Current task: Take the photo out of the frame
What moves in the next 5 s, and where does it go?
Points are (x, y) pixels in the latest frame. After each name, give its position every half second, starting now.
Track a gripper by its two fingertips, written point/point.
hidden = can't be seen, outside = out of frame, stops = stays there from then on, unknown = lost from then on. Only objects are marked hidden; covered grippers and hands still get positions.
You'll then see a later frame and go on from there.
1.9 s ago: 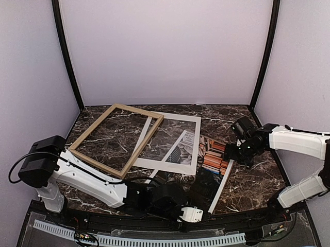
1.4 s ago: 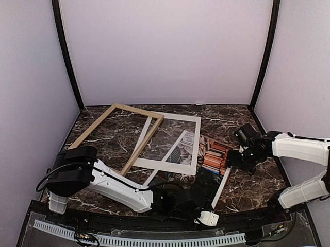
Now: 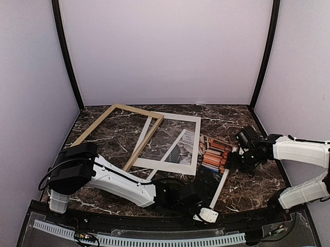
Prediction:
robot's left gripper: (208, 212)/(206, 217) (207, 207)/(206, 209) (207, 204)/(205, 210) (198, 188)/(199, 198) (165, 165)/(171, 171) (156, 164)/(162, 168) (154, 167)/(160, 170) (155, 167)/(161, 170) (158, 168)/(164, 170) stops
robot's right gripper: (225, 166)/(241, 170) (225, 166)/(241, 171) (225, 167)/(240, 171) (224, 162)/(238, 168) (215, 181)/(227, 190) (209, 191)/(222, 201) (203, 200)/(216, 209) (198, 202)/(211, 211) (197, 202)/(210, 210) (195, 203)/(208, 210) (204, 208)/(207, 209)

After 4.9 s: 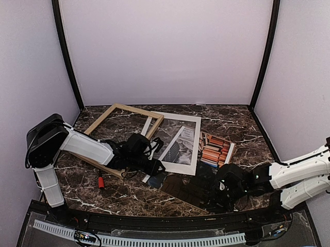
cat and books photo: (192, 165) (192, 164) (195, 160) (244, 136) (237, 116) (165, 121) (145, 145) (160, 158) (168, 169) (171, 172) (171, 172)
robot's left gripper: (159, 168)/(164, 170) (159, 168)/(164, 171) (153, 161)/(160, 164) (141, 146)/(156, 151) (116, 136)/(134, 140) (88, 134)/(107, 136) (86, 132)/(105, 134) (94, 135)/(113, 138) (99, 134)/(119, 137) (103, 134)/(122, 138) (93, 118)/(115, 124)
robot's right gripper: (203, 207)/(208, 209) (207, 208)/(207, 209) (218, 192)/(218, 192) (237, 116)/(237, 116) (209, 71)/(209, 71) (147, 101)/(147, 101) (183, 174)/(183, 174) (191, 190)/(191, 190) (204, 208)/(204, 208) (197, 189)/(216, 190) (217, 128)/(237, 132)

